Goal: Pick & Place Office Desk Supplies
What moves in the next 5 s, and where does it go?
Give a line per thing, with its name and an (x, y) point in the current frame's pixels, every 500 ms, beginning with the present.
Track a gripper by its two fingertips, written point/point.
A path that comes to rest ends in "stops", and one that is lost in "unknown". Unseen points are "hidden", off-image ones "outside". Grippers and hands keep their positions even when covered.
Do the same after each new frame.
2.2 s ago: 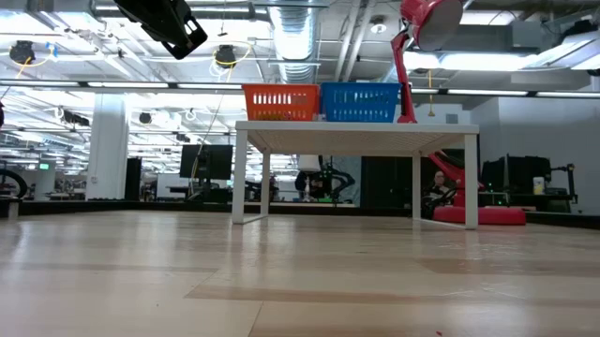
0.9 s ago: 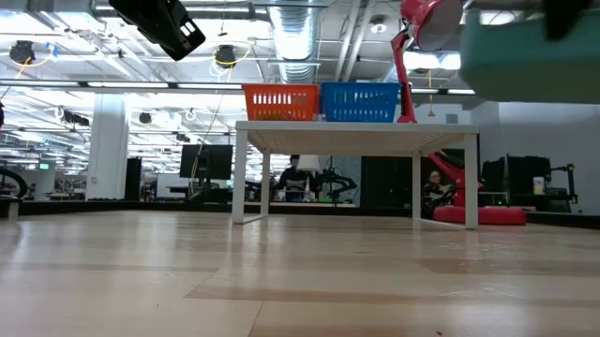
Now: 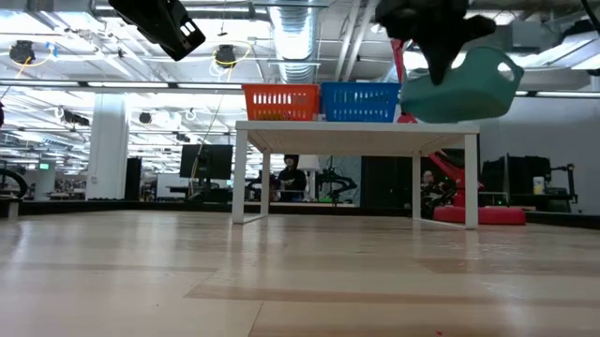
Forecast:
teal plastic basket: (461, 89) (459, 94) (449, 96) (438, 99) (430, 101) (423, 104) (423, 104) (425, 104) stops
blue slotted basket: (360, 102) (360, 102) (360, 102) (360, 102) (354, 102) (346, 102) (345, 102) (349, 102) (353, 103) stops
orange slotted basket: (280, 102) (280, 102) (280, 102) (280, 102) (275, 102) (269, 102) (268, 102) (273, 102) (277, 102) stops
robot's left gripper: (176, 49)/(176, 49) (176, 49)/(176, 49) (174, 49)/(174, 49) (170, 52)/(170, 52) (169, 52)/(169, 52) (168, 53)/(168, 53) (174, 60)/(174, 60) (207, 131)/(207, 131) (240, 117)/(240, 117) (241, 120)/(241, 120) (191, 81)/(191, 81)
robot's right gripper: (440, 83)/(440, 83) (434, 94)/(434, 94) (427, 109)/(427, 109) (407, 106)/(408, 106) (386, 105)/(389, 106) (380, 103)/(387, 105) (384, 74)/(389, 75) (385, 64)/(385, 64) (388, 48)/(388, 48) (392, 38)/(392, 38) (395, 18)/(395, 18)

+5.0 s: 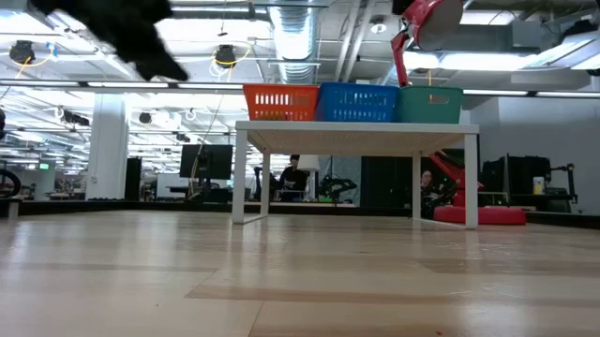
robot's left gripper: (191, 81)/(191, 81) (156, 35)/(156, 35) (150, 56)/(150, 55) (136, 57)/(135, 57) (152, 92)/(152, 91) (154, 116)/(153, 115) (154, 123)/(153, 122) stops
robot's right gripper: (395, 18)/(395, 18) outside outside outside outside outside outside outside (457, 61)/(457, 61) (479, 82)/(479, 82) (496, 109)/(496, 109)

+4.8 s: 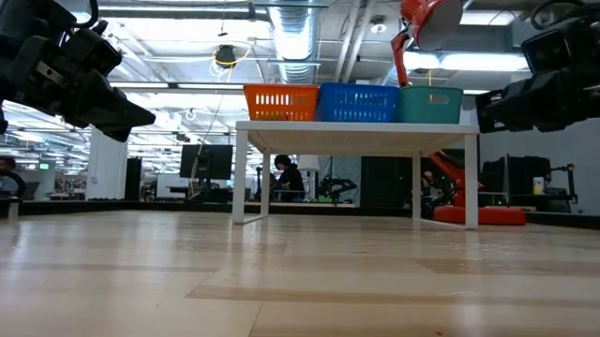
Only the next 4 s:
robot's right gripper: (489, 106)/(489, 106) (490, 101)/(490, 101) (489, 81)/(489, 81) stops

